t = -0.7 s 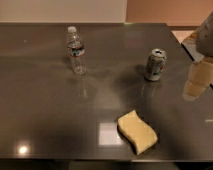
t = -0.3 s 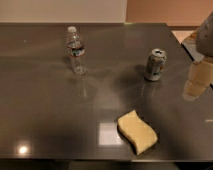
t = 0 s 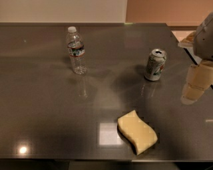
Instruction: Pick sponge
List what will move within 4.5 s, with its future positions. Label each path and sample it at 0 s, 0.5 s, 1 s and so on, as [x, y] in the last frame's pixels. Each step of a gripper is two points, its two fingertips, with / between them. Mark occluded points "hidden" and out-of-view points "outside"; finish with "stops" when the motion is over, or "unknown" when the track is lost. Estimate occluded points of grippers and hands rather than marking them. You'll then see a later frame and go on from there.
yellow sponge: [137, 132] [137, 132] [137, 132] [137, 132] [137, 132] [137, 132] [136, 133] [138, 124] [143, 108] [148, 96]
robot gripper: [179, 45]/[185, 103] [162, 56]/[175, 120] [140, 72]/[161, 137] [129, 88]/[157, 150] [125, 97]/[156, 157] [125, 105]/[153, 156] [126, 114]/[147, 152] [130, 107]/[146, 138] [137, 94]/[151, 122] [142, 83]/[155, 109]

